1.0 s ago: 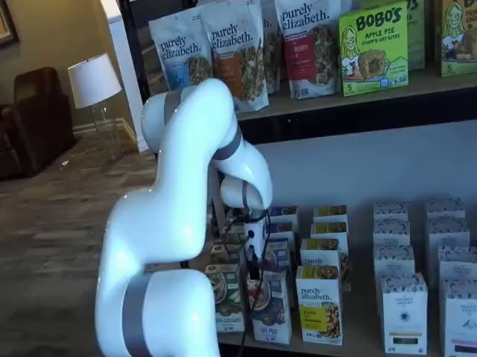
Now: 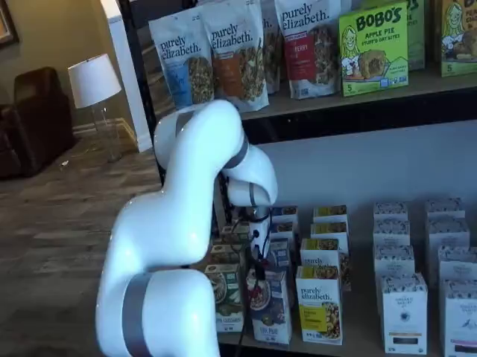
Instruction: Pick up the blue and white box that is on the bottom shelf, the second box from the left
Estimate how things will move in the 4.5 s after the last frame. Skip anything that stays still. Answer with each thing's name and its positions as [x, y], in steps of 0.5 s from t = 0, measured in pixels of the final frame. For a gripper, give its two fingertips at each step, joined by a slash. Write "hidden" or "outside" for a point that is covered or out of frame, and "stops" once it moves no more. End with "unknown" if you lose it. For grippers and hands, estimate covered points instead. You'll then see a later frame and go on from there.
blue and white box: [270, 306] [270, 306] [270, 306] [270, 306] [270, 306] [270, 306] [268, 307] [263, 308] [258, 309] [255, 310]
gripper: [261, 276]/[266, 257] [264, 284]/[269, 264] [264, 291]/[269, 272] [266, 295]/[271, 276] [266, 296]/[270, 281] [265, 297]/[269, 283] [265, 296]/[268, 285] [263, 292]/[266, 281] [255, 296]/[259, 284] [246, 303]/[250, 290]

